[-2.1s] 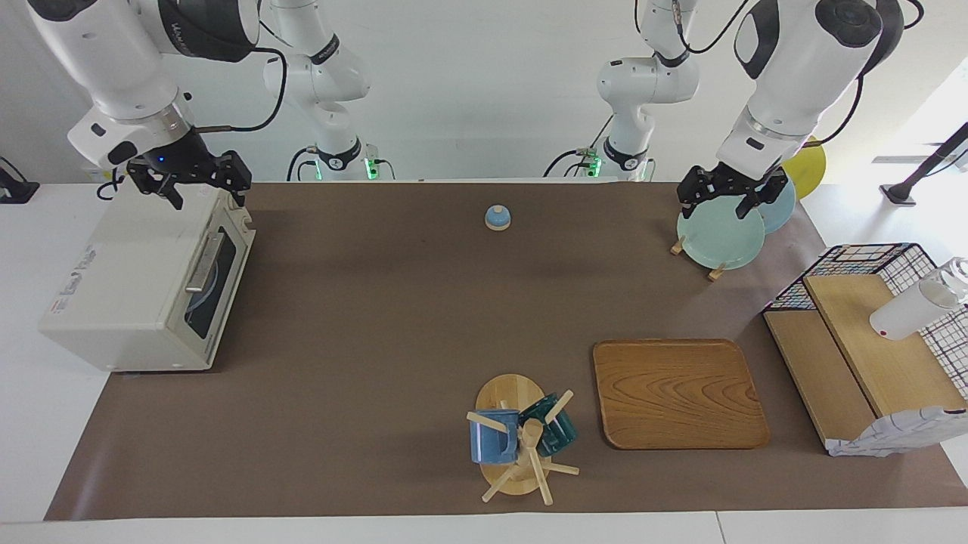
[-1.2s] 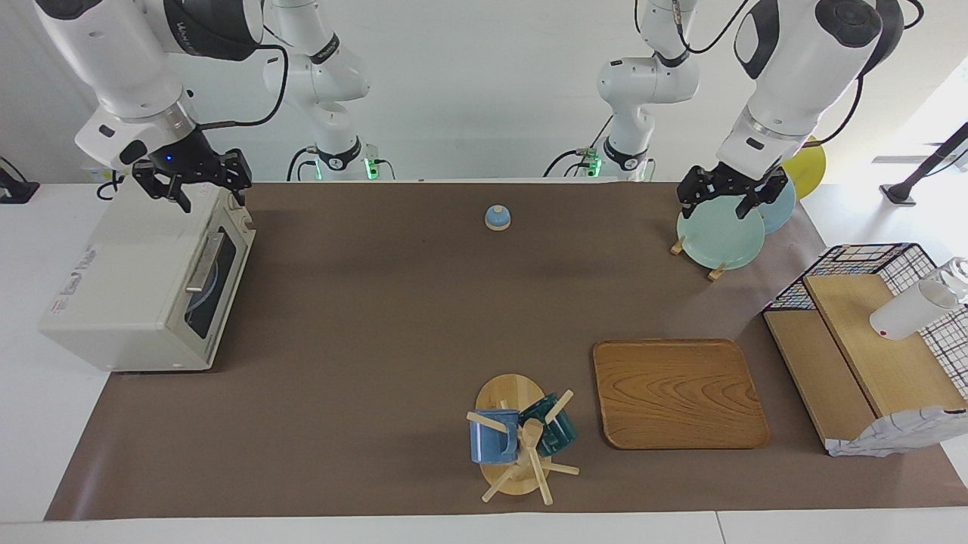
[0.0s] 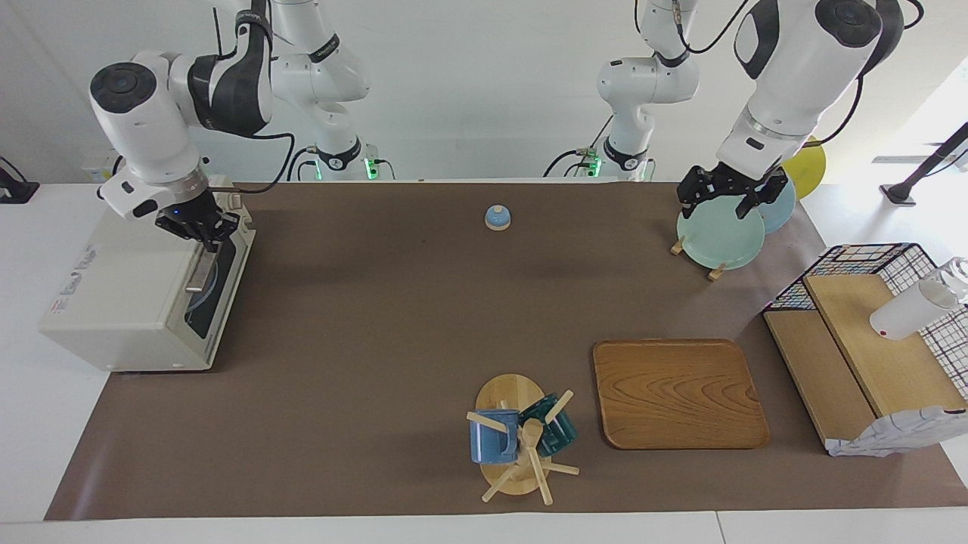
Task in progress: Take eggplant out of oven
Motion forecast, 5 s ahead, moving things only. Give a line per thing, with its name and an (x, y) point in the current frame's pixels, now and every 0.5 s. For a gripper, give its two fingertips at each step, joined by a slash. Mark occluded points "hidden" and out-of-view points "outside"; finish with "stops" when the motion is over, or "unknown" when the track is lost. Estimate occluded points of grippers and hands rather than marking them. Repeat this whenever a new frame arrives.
oven door with glass window: (215, 283) (215, 283) (229, 284) (257, 297) (262, 303) stops
light blue plate: (206, 283) (206, 283) (206, 283) (206, 283) (211, 283) (214, 284) (216, 284) (216, 284) (216, 284) (240, 286) (329, 290)
dark purple eggplant: hidden hidden (186, 288) (200, 283) (207, 283) (210, 283) (210, 283) (210, 283) (210, 283) (230, 288) (312, 297)
robot's right gripper: (208, 250)/(209, 250) (211, 257)/(211, 257) (249, 267)/(249, 267) (299, 299)/(299, 299) (306, 307)/(307, 307) (314, 307)/(315, 307) (325, 292)/(329, 292) (262, 278)/(279, 279) (253, 285)/(269, 285) (262, 283)/(263, 283) (380, 272)/(381, 272)

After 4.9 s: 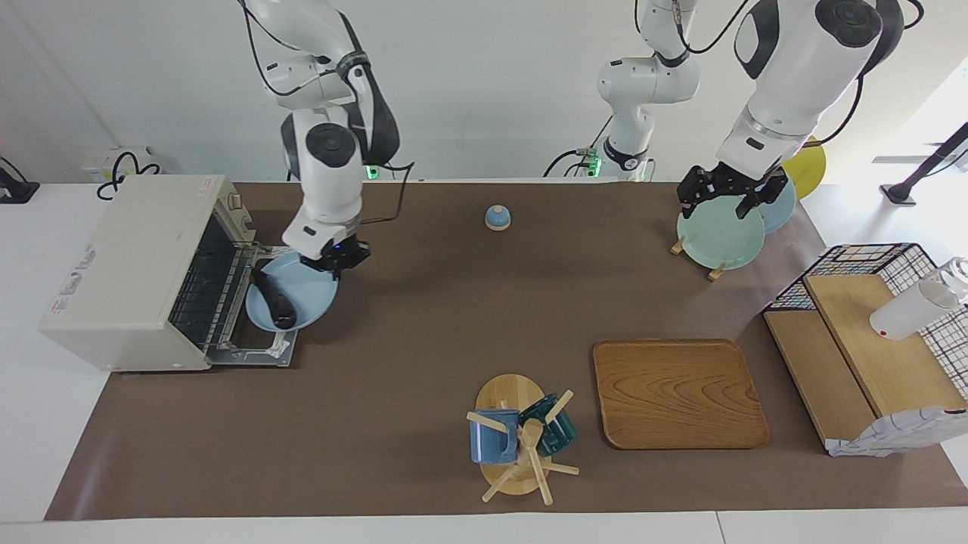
oven door with glass window: (263, 305) (263, 305) (263, 305) (263, 305) (263, 305) (263, 305) (263, 305) (263, 305) (240, 289) (219, 283) (215, 283)
light blue plate: (292, 292) (432, 286) (480, 278) stops
dark purple eggplant: (274, 299) (416, 289) (465, 278) stops
robot's left gripper: (689, 215)/(739, 214) (689, 215)/(739, 214) (689, 215)/(739, 214) (689, 215)/(739, 214) (689, 215)/(739, 214) (689, 214)/(740, 214) (652, 220)/(702, 223) (548, 247)/(594, 251) (470, 266)/(510, 271) (454, 275)/(493, 279) (449, 279)/(487, 283)
robot's right gripper: (336, 278)/(337, 277) (474, 280)/(475, 281) (524, 275)/(525, 275) (507, 282)/(527, 284) (417, 293)/(418, 293) (341, 304)/(342, 304) (314, 307)/(315, 307) (306, 308)/(307, 308) (281, 285)/(281, 285) (212, 259)/(212, 259) (216, 213)/(217, 213)

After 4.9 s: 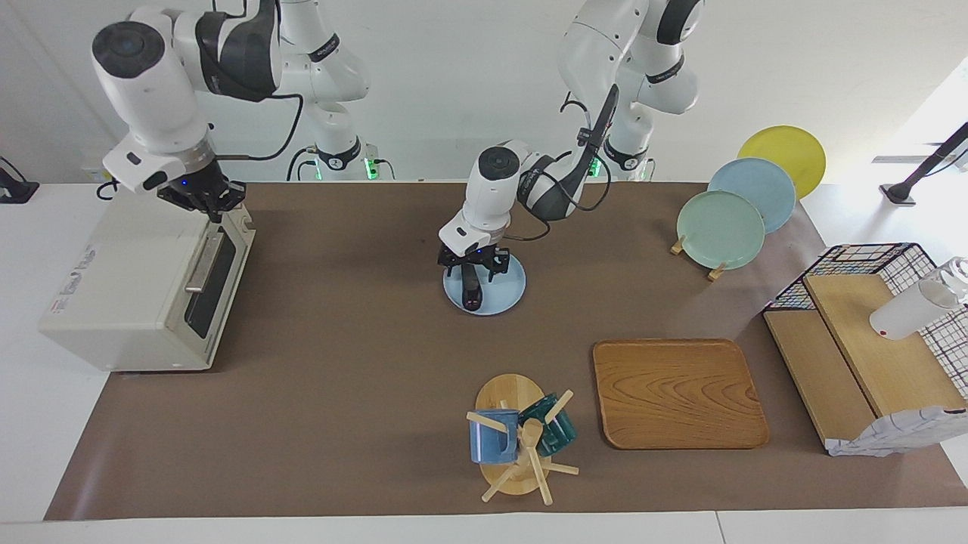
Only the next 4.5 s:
dark purple eggplant: (470, 281) (470, 281) (478, 284) (546, 302) (658, 351) (684, 392) stops
robot's left gripper: (449, 278)/(487, 283) (458, 286)/(488, 288) (472, 291)/(489, 293) (531, 303)/(548, 304) (651, 349)/(670, 349) (681, 403)/(700, 403) (669, 395)/(715, 396) (698, 321)/(749, 319) (711, 219)/(764, 215) (697, 216)/(748, 214)
robot's right gripper: (216, 221)/(216, 221) (221, 202)/(234, 202) (211, 195)/(263, 194) (198, 199)/(253, 199) (199, 200)/(254, 200) (197, 198)/(252, 198) (193, 196)/(248, 197) stops

